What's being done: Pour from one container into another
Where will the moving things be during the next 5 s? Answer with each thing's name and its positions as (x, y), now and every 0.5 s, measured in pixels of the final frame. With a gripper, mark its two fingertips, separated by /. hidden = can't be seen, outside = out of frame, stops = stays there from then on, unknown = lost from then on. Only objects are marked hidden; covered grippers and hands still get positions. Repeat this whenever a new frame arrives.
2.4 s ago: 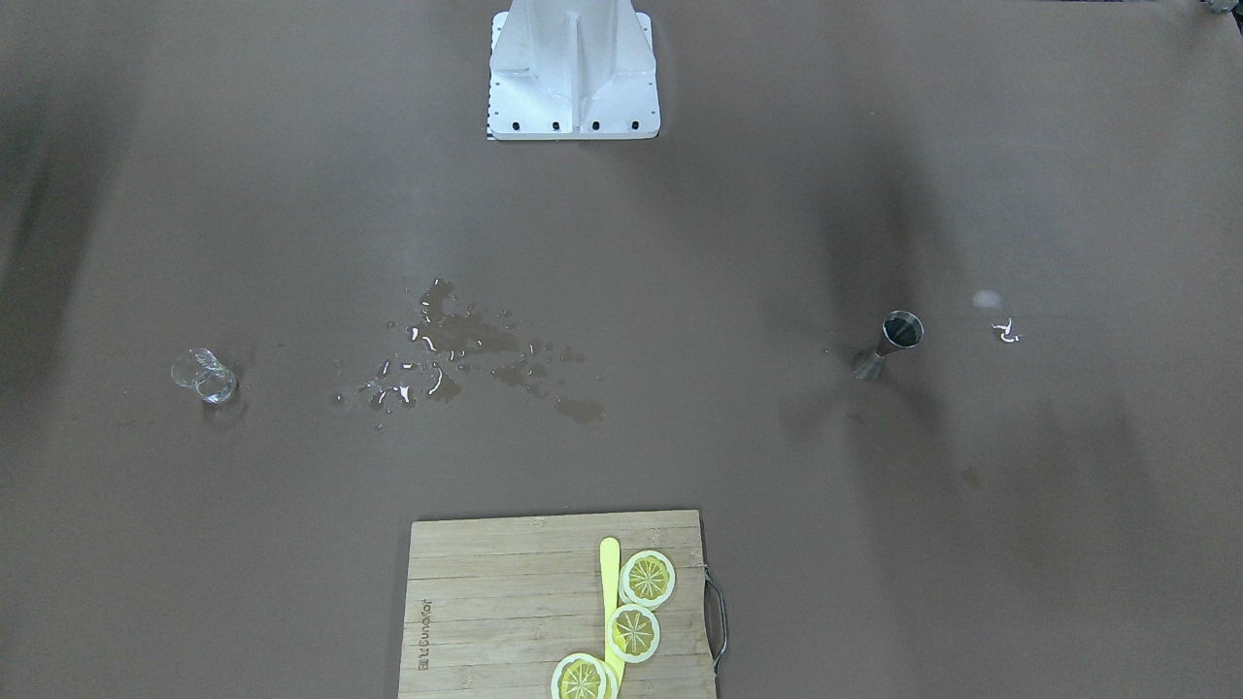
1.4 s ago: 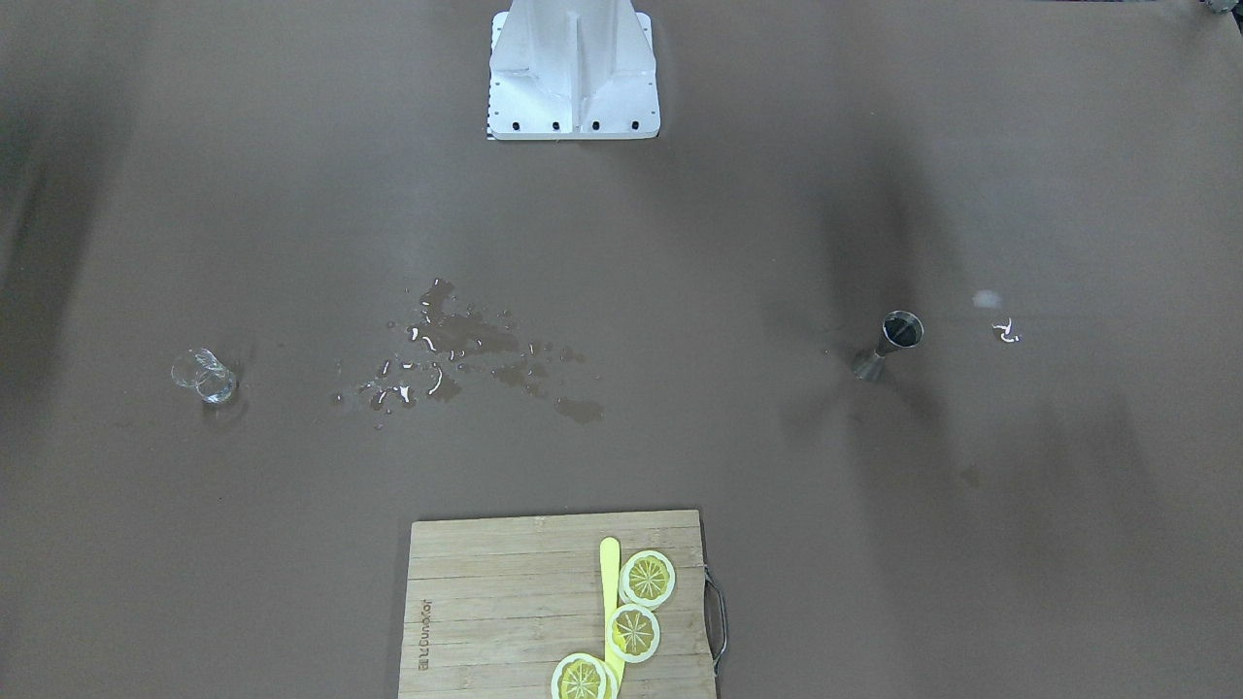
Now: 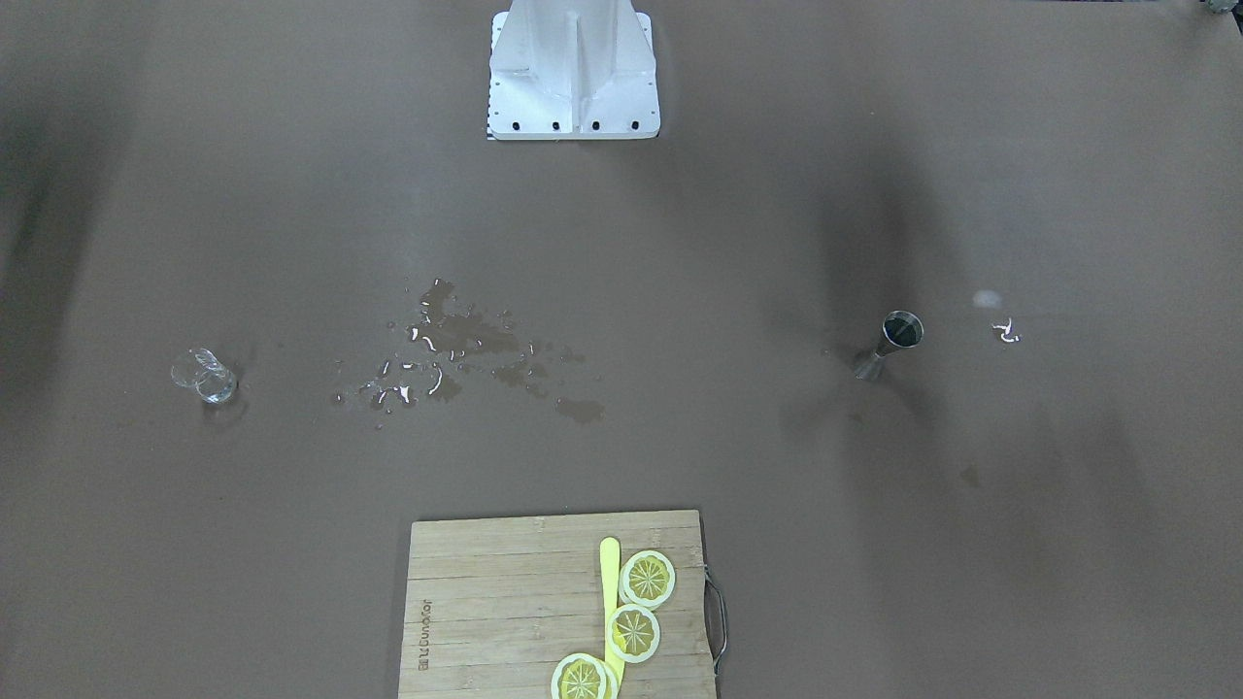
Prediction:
robot's left gripper: outside outside outside outside/(1223, 222) (1176, 192)/(1111, 206) (1047, 192)/(988, 201) (977, 172)/(926, 182) (939, 138)/(895, 149) (906, 129)/(860, 143) (903, 140)/(845, 160) (894, 175)/(836, 196)

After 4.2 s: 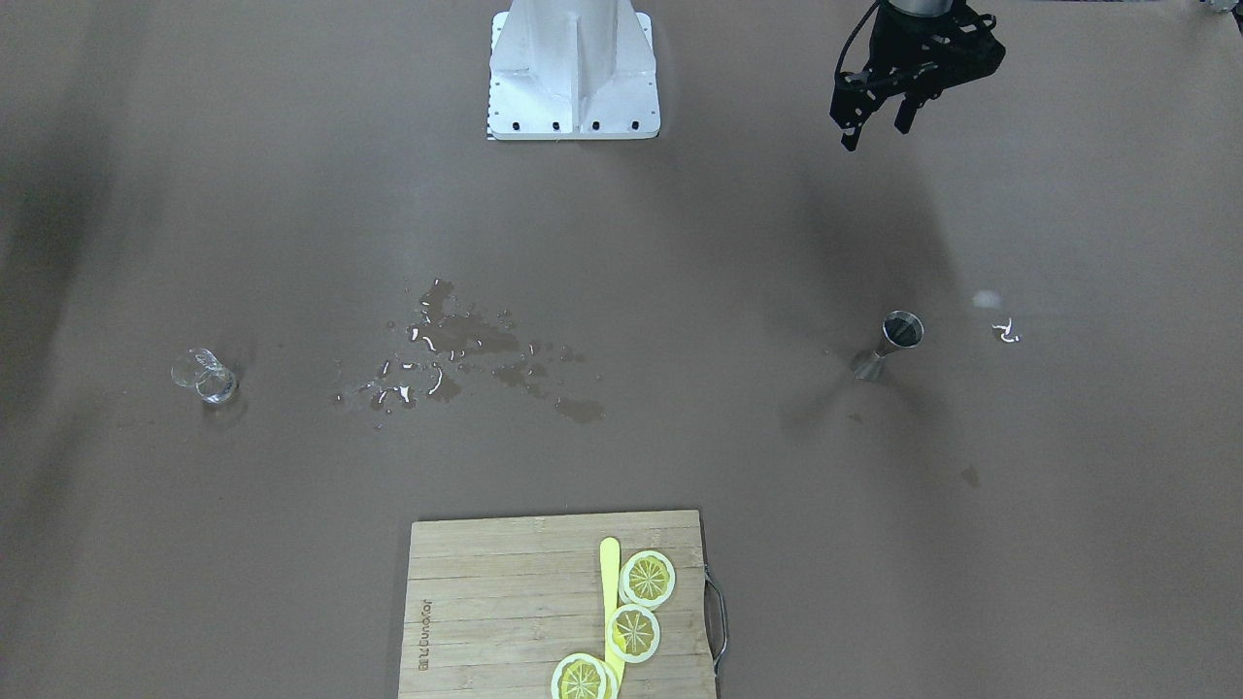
robot's left gripper: (897, 134)/(850, 149) (900, 154)/(842, 175) (882, 206)/(825, 223) (887, 249)/(827, 261) (888, 273)/(826, 283) (909, 294)/(846, 305) (903, 318)/(841, 329) (912, 332)/(851, 343) (914, 337)/(854, 349) (908, 349)/(854, 360) (905, 355)/(863, 364)
robot's right gripper: outside outside (3, 265)/outside (9, 254)/outside (15, 257)/(8, 338) (26, 276)/(16, 353) (43, 301)/(29, 374) (71, 284)/(60, 355) (66, 309)/(35, 380) (58, 295)/(16, 358) (102, 276)/(68, 336)

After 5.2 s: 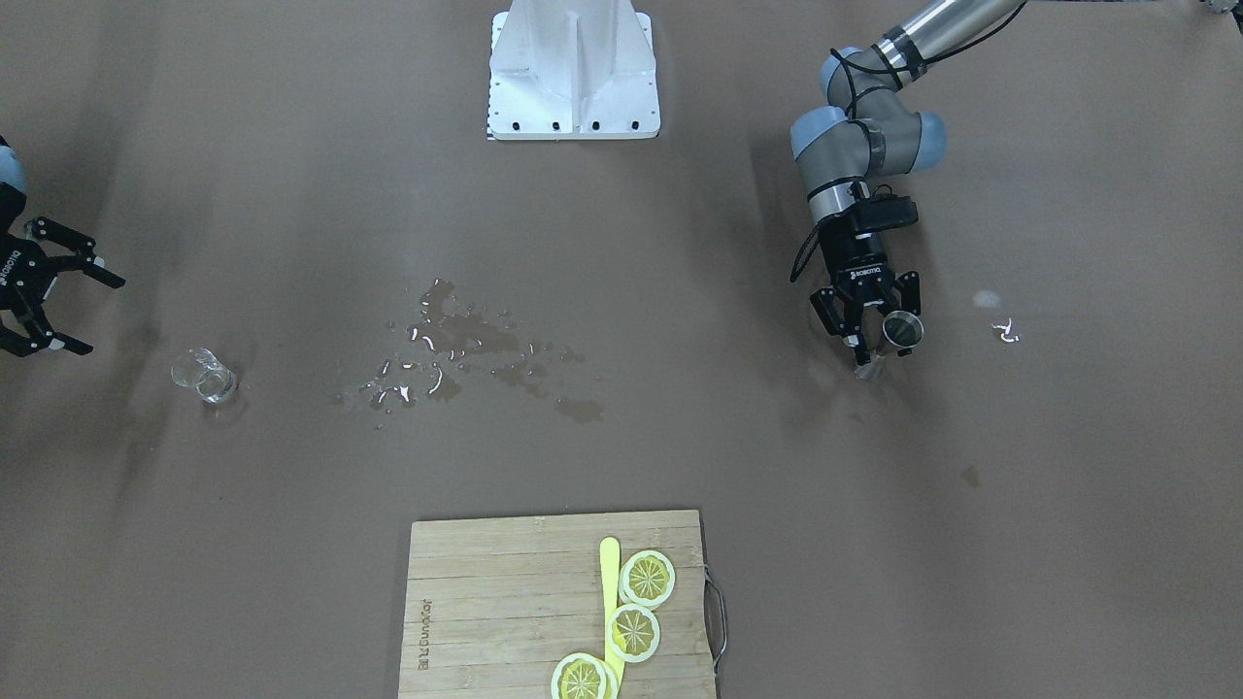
metal jigger: (888, 346) (888, 346) (888, 346) (888, 345) (890, 344) (877, 341) (804, 330) (727, 316) (647, 298) (595, 282) (571, 268)
robot's left gripper: (904, 357)/(867, 365) (906, 363)/(871, 371) (902, 367)/(870, 374) (902, 371)/(879, 377) (905, 375)/(890, 379) (894, 376)/(877, 378) (821, 374)/(803, 372) (730, 362)/(714, 356) (637, 338)/(622, 330) (585, 314)/(572, 305) (561, 298)/(549, 288)
robot's right gripper: (120, 287)/(89, 347) (146, 315)/(122, 374) (163, 337)/(141, 397) (179, 348)/(160, 409) (195, 348)/(180, 407) (199, 346)/(185, 404) (202, 351)/(188, 410) (210, 357)/(196, 416) (220, 357)/(207, 414) (227, 358)/(215, 410) (230, 367)/(222, 401)

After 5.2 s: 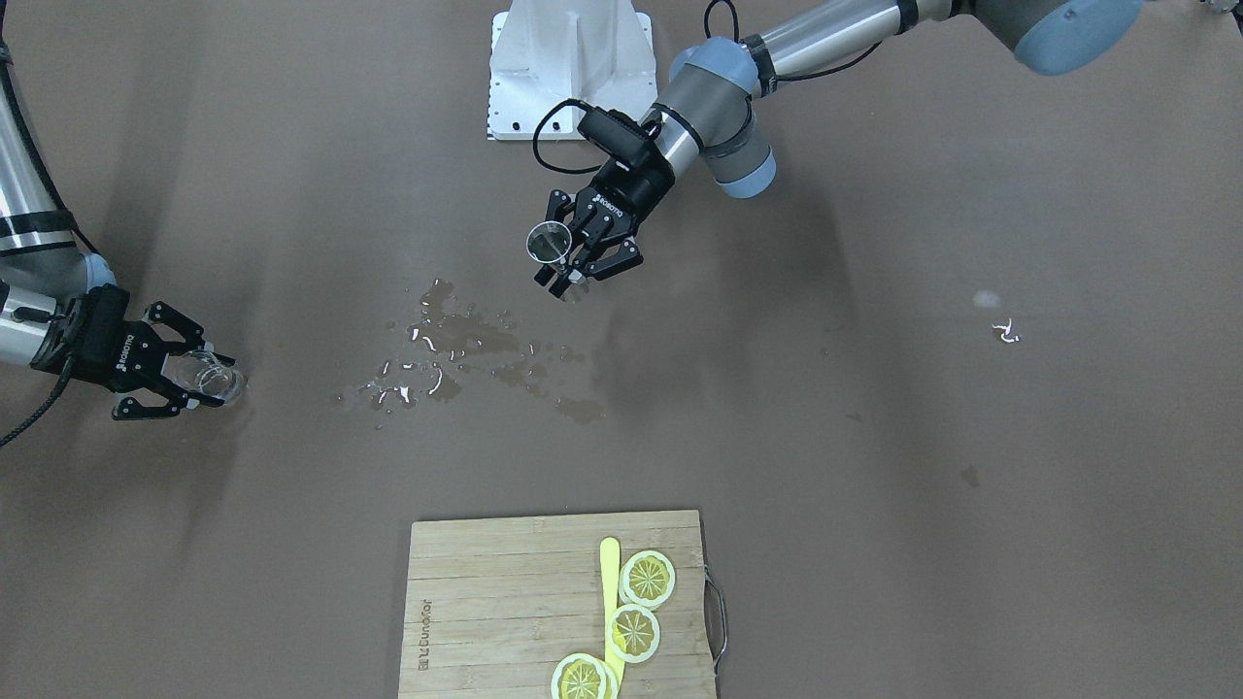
metal jigger: (559, 262) (550, 264) (539, 266) (515, 265) (500, 265) (504, 266) stops
small clear glass cup: (210, 377) (215, 380) (220, 383) (225, 384) (236, 376) (256, 351) (272, 329) (288, 306) (307, 284) (361, 271) (391, 249)
robot's left gripper: (551, 296)/(539, 287) (534, 294)/(523, 284) (530, 300)/(519, 290) (492, 299)/(482, 289) (488, 298)/(478, 288) (491, 299)/(481, 288) (492, 299)/(482, 289) (495, 303)/(485, 293) stops
robot's right gripper: (233, 367)/(223, 401) (245, 367)/(235, 402) (254, 374)/(241, 411) (257, 384)/(240, 422) (264, 380)/(246, 418) (290, 352)/(274, 391) (311, 330)/(296, 370) (305, 314)/(292, 352) (319, 292)/(307, 330) (366, 280)/(357, 317) (400, 256)/(392, 292)

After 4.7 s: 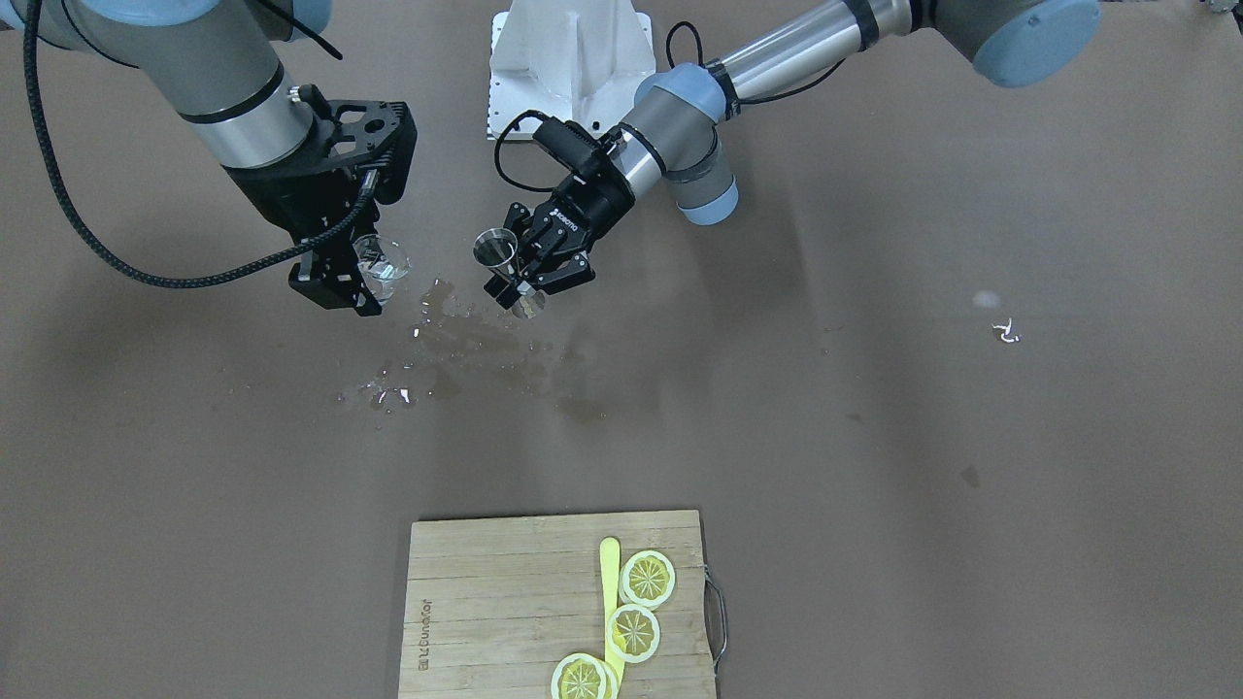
small clear glass cup: (379, 266) (397, 241) (415, 216) (416, 206) (412, 202) (421, 210) (426, 215) (421, 214) (425, 218) (432, 224) (436, 229)
robot's right gripper: (383, 274)/(374, 311) (404, 244)/(397, 279) (415, 216)/(410, 251) (412, 204)/(408, 239) (408, 201)/(402, 238) (418, 212)/(412, 249) (421, 217)/(415, 254) (414, 211)/(410, 249) (417, 214)/(415, 252) (419, 214)/(418, 253) (432, 219)/(431, 258)

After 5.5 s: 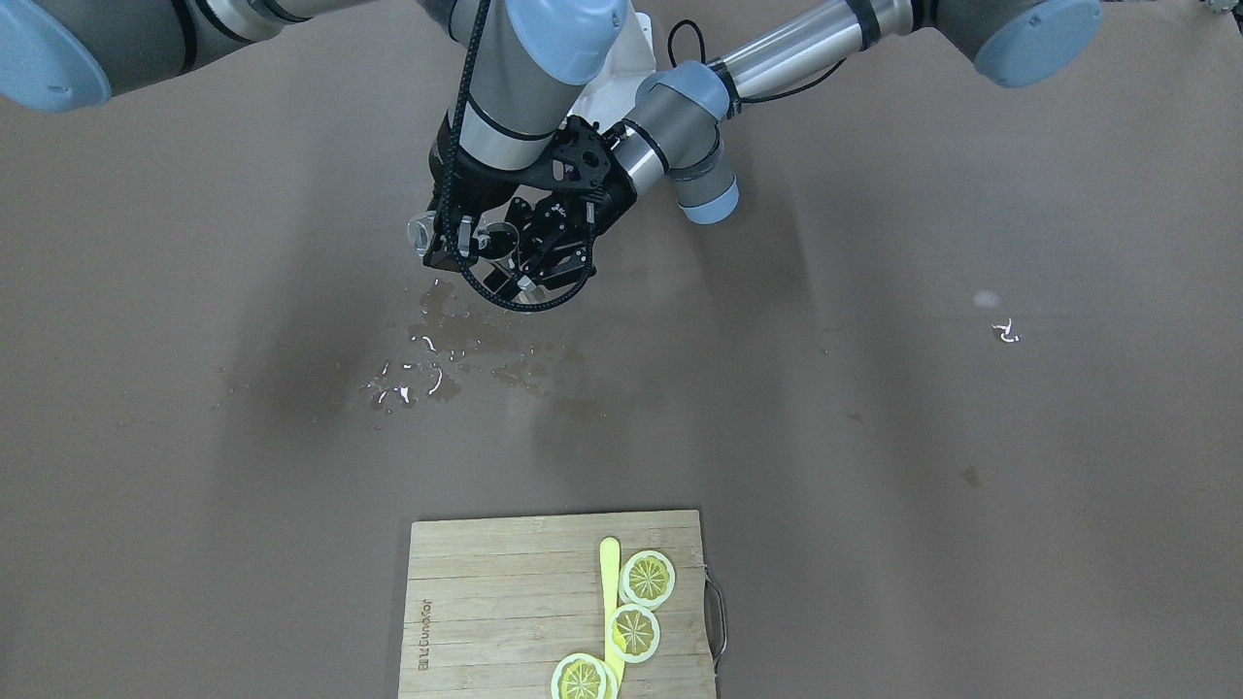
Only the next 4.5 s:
metal jigger: (511, 266) (511, 266) (512, 266) (514, 266) (515, 266) (516, 266) (520, 268) (528, 272) (556, 284) (583, 296)
small clear glass cup: (441, 233) (434, 233) (438, 233) (444, 236) (451, 239) (456, 235) (456, 212) (453, 193) (436, 196) (418, 200)
robot's left gripper: (498, 301)/(487, 292) (498, 301)/(487, 291) (499, 300)/(489, 289) (501, 300)/(491, 289) (501, 299)/(491, 289) (502, 300)/(491, 290) (502, 300)/(491, 290) (513, 307)/(502, 297) (539, 323)/(527, 313) (574, 334)/(561, 324)
robot's right gripper: (433, 222)/(432, 262) (423, 222)/(424, 262) (428, 221)/(430, 262) (432, 225)/(434, 266) (438, 228)/(442, 268) (442, 226)/(446, 267) (449, 208)/(455, 248) (442, 185)/(448, 223) (429, 192)/(434, 230) (408, 198)/(412, 236)

